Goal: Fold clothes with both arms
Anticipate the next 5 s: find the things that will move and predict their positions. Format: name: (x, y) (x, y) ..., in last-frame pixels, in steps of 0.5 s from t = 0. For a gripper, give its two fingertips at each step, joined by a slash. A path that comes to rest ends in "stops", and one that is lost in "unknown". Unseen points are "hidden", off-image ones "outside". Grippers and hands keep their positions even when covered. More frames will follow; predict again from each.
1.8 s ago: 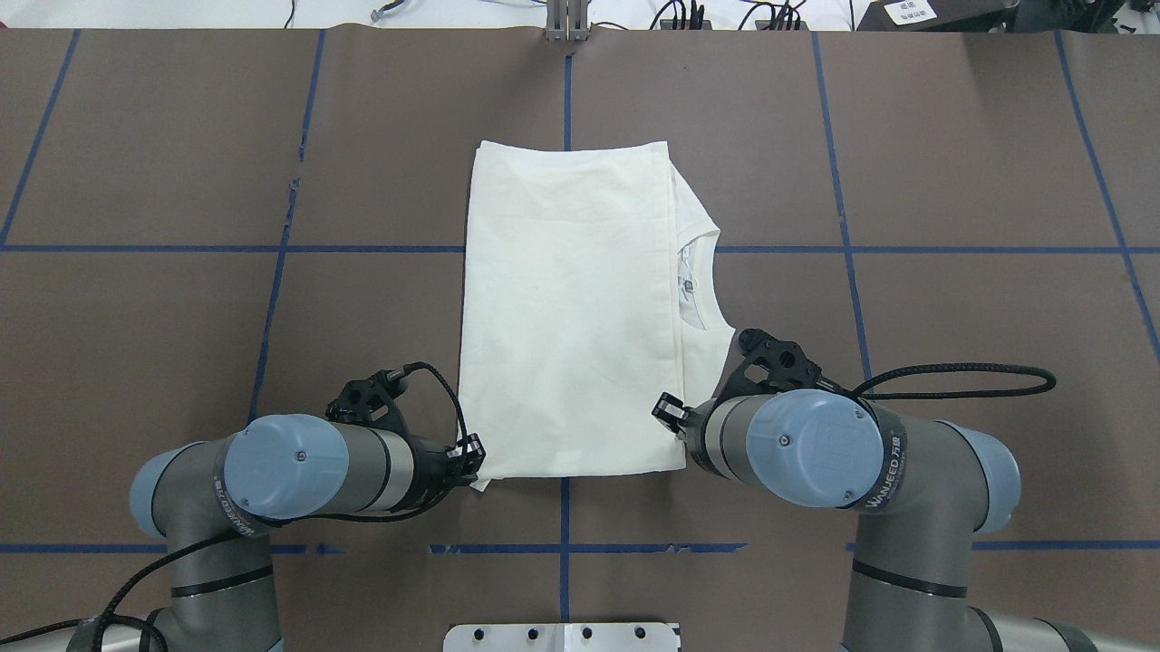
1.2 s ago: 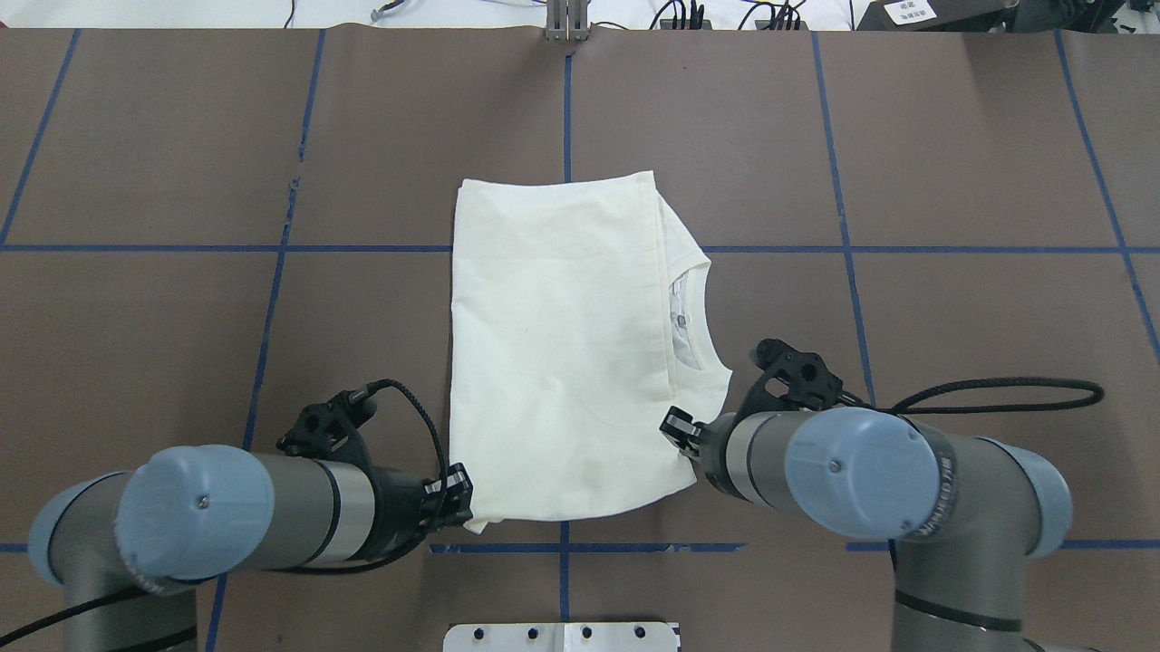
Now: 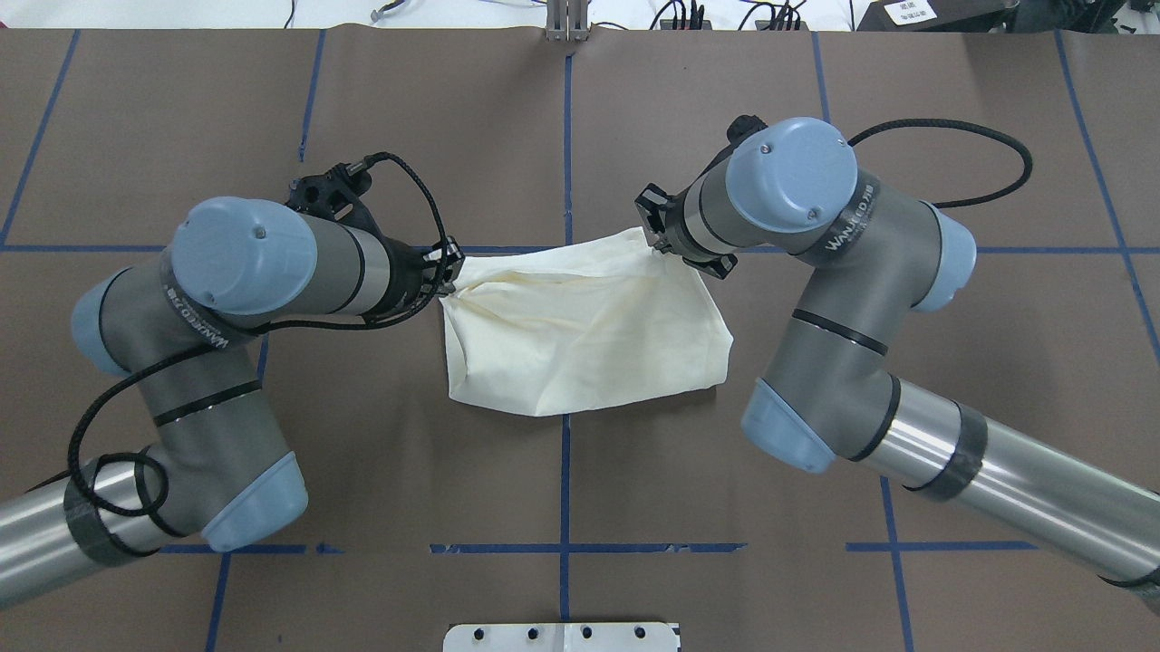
white T-shirt: (584, 331) (569, 310) (565, 295) (565, 294) (565, 293) (565, 293) (568, 296) (571, 300) stops
robot's left gripper: (448, 288)/(451, 286) (449, 236)/(451, 234) (420, 219)/(431, 213) (410, 286)/(411, 286) (435, 297)/(435, 297) (464, 310)/(464, 310) (478, 369)/(478, 368) (482, 421)/(483, 421) (459, 447)/(459, 447) (458, 390)/(458, 390) (493, 360)/(494, 360)
robot's right gripper: (661, 245)/(662, 246) (646, 223)/(646, 223) (644, 221)/(645, 221) (639, 209)/(640, 210) (638, 207)/(639, 207) (637, 206)/(638, 207) (637, 206)/(638, 206) (639, 206)/(639, 207) (637, 203)/(646, 211) (638, 150)/(684, 183) (658, 146)/(714, 184)

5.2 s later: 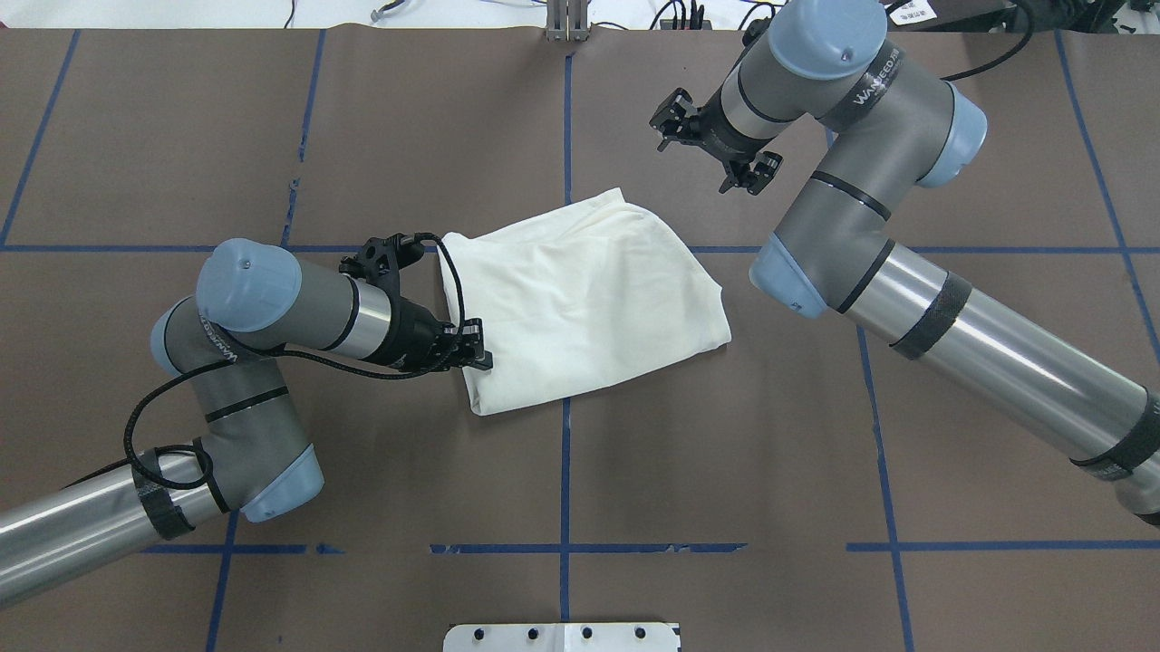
robot's left gripper: (492, 363)/(493, 363) (467, 375)/(467, 375) (428, 358)/(428, 358) (252, 273)/(252, 273) outside outside outside outside outside outside outside
robot's right gripper: (663, 148)/(719, 185) (665, 148)/(722, 186) (691, 165)/(749, 201) (825, 182)/(889, 203) (1043, 196)/(1109, 199) outside outside outside outside outside outside

